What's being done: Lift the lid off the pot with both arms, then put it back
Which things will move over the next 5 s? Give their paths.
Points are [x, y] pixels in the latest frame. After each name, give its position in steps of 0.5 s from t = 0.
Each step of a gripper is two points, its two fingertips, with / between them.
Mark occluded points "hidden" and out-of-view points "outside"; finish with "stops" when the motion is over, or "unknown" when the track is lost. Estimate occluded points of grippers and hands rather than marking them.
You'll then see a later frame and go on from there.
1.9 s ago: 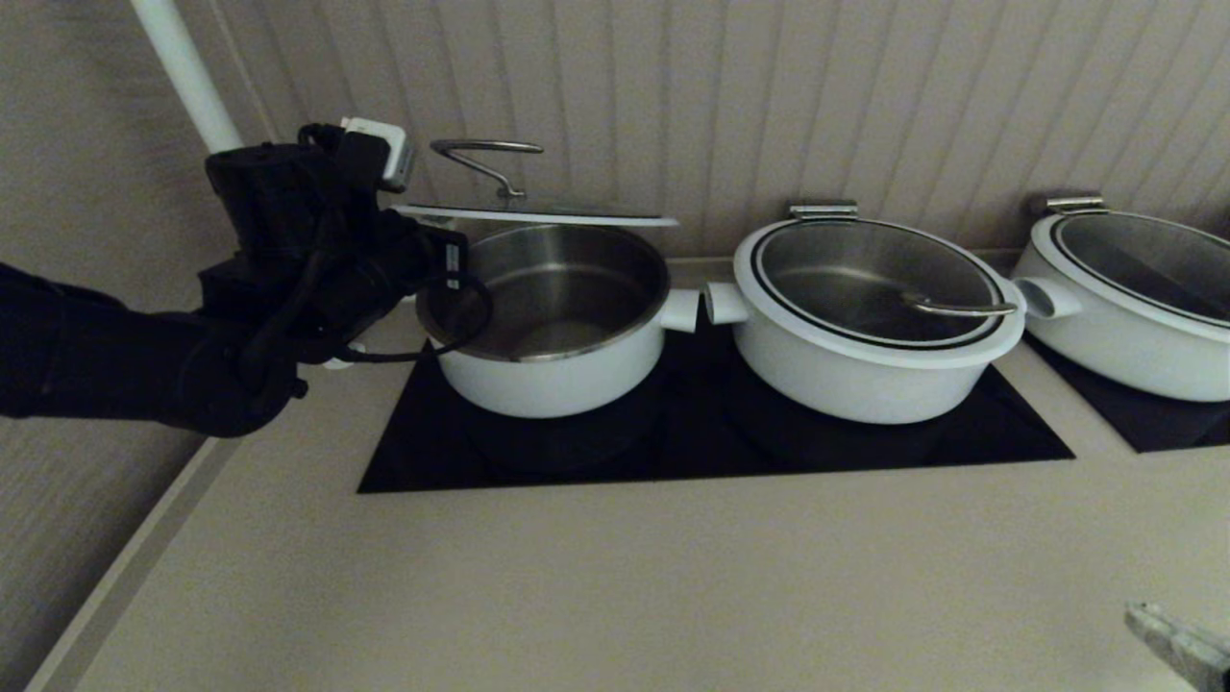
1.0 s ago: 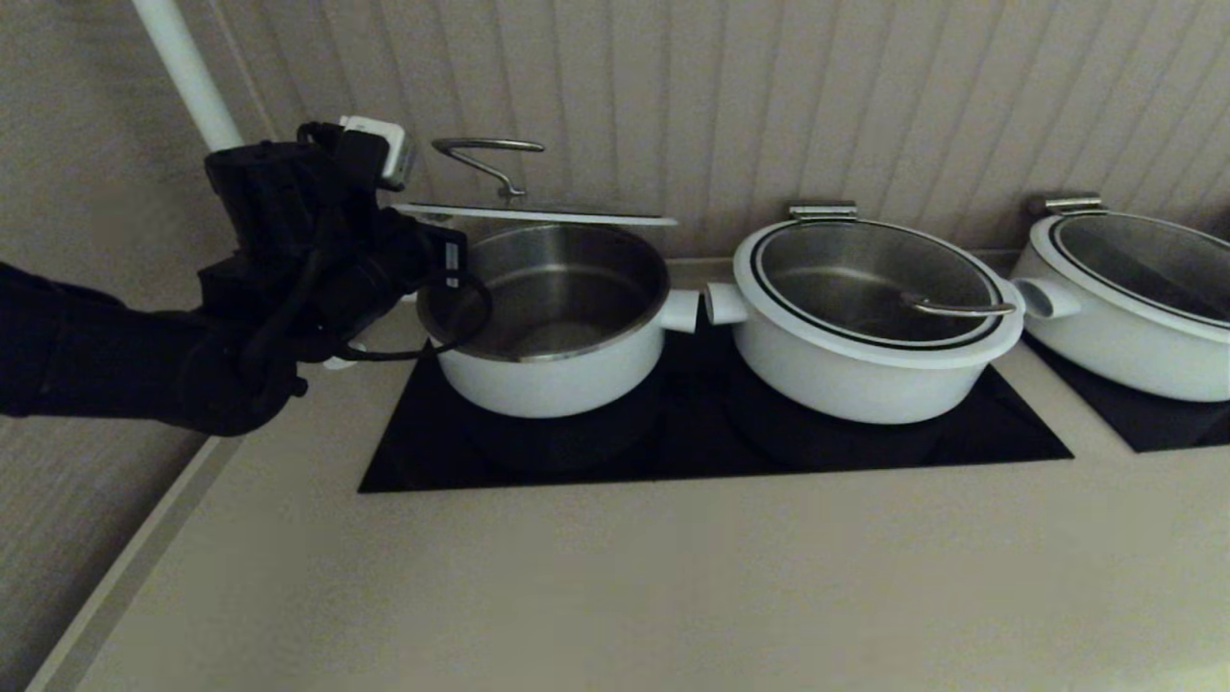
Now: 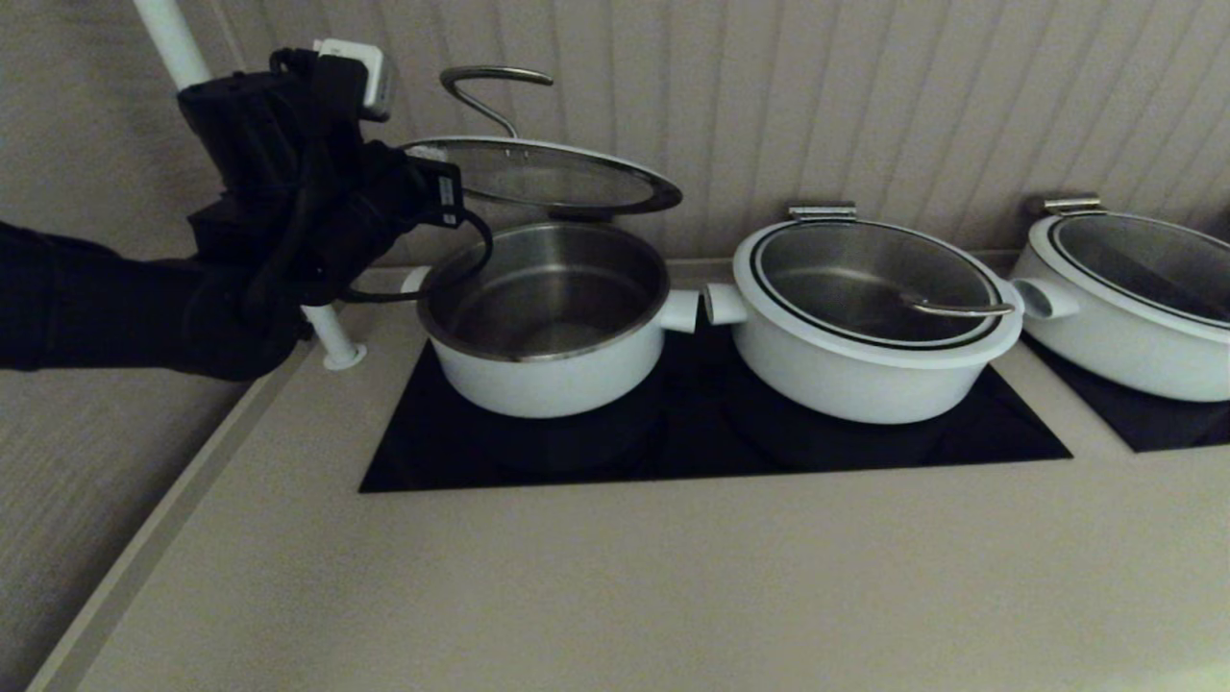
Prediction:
hinged glass pot lid with white rim and metal handle: [538, 173] [540, 155] [540, 142] [542, 124] stops
robot's left gripper: [441, 147]/[445, 147] [448, 120]/[452, 120] [461, 104]/[465, 104] [467, 76]/[470, 77] [473, 69]/[476, 70] [469, 78]/[472, 78] [455, 113]/[458, 113] [421, 85]/[424, 85] outside outside outside

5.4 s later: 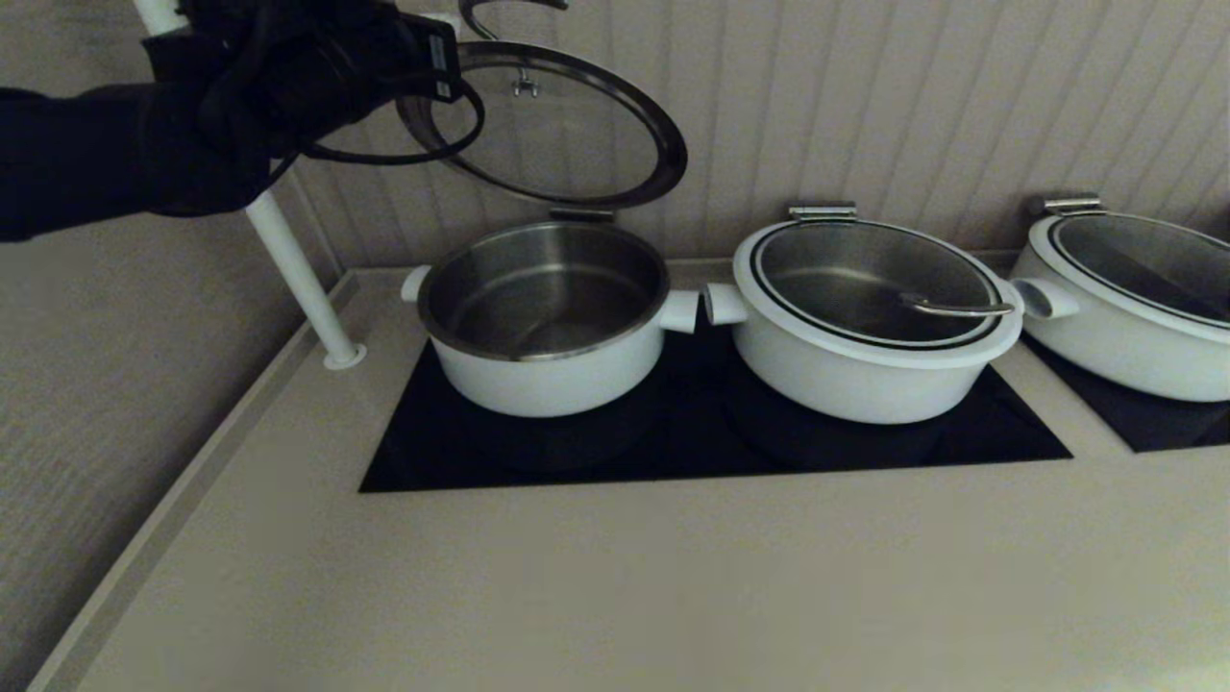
hinged glass pot lid with white rim and metal handle: [542, 123] [542, 123] [542, 123] [542, 125] [542, 129] [542, 135] [541, 147] [540, 167] [539, 189] [538, 203] [537, 212]
robot's left gripper: [452, 17]/[456, 18] [448, 29]/[451, 30] [446, 25]/[449, 26] [452, 40]/[455, 40] [451, 45]/[454, 46] [450, 55]/[453, 55] [450, 80]/[453, 81] [450, 107]/[454, 107] [452, 134]/[455, 135] [449, 153]/[452, 154] [447, 179]/[450, 180]

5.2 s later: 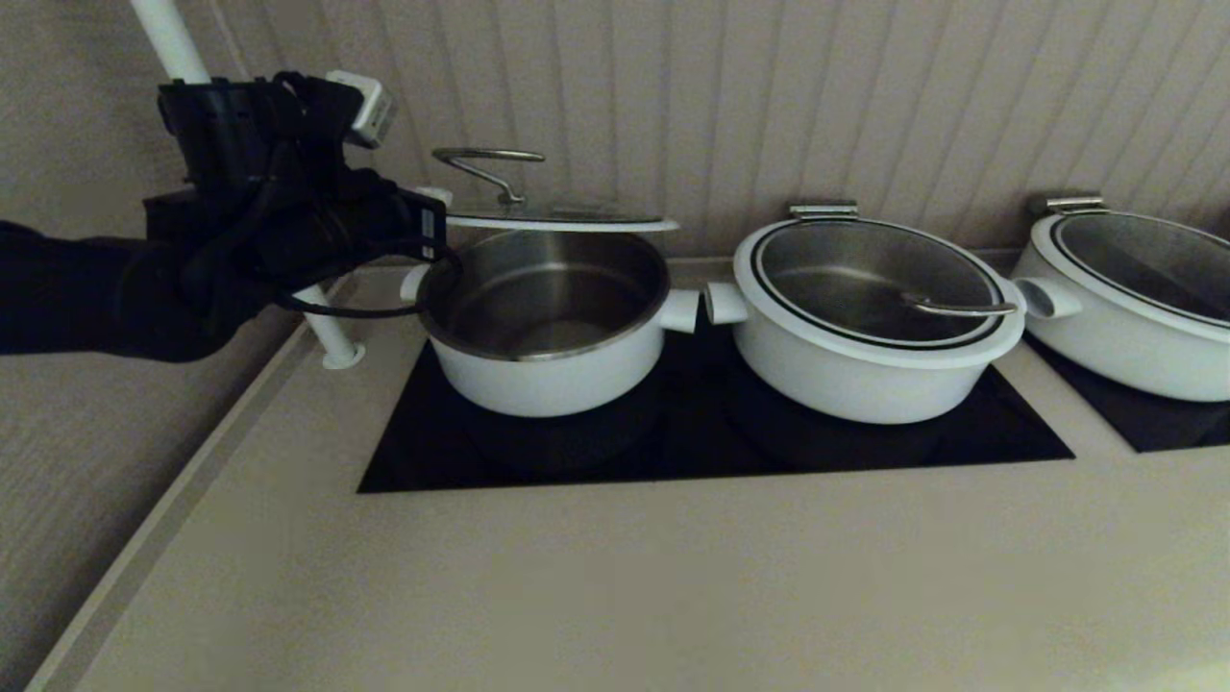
hinged glass pot lid with white rim and metal handle: [536, 215] [537, 227] [539, 247] [541, 261] [543, 268] [545, 275] stops
robot's left gripper: [448, 192]/[451, 193] [449, 212]/[451, 213] [452, 245]/[455, 245] [456, 266]/[459, 267] [460, 281]/[462, 281] [458, 298]/[460, 299] [458, 319]/[461, 319] [452, 324]/[455, 325] [436, 331]/[439, 331] [417, 319]/[420, 320] [391, 312]/[394, 313]

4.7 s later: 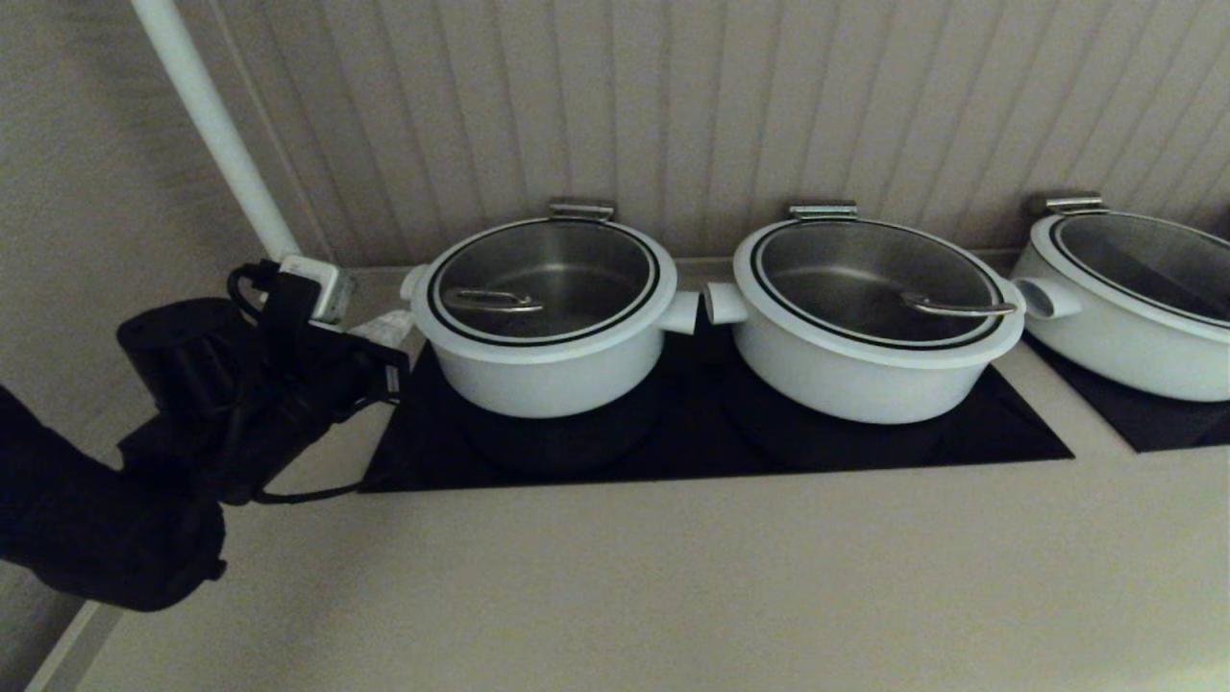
robot's left gripper: [406, 315]/[409, 316] [374, 314]/[377, 315] [320, 339]/[324, 340] [247, 427]/[251, 429] [139, 547]/[145, 548] outside outside stops

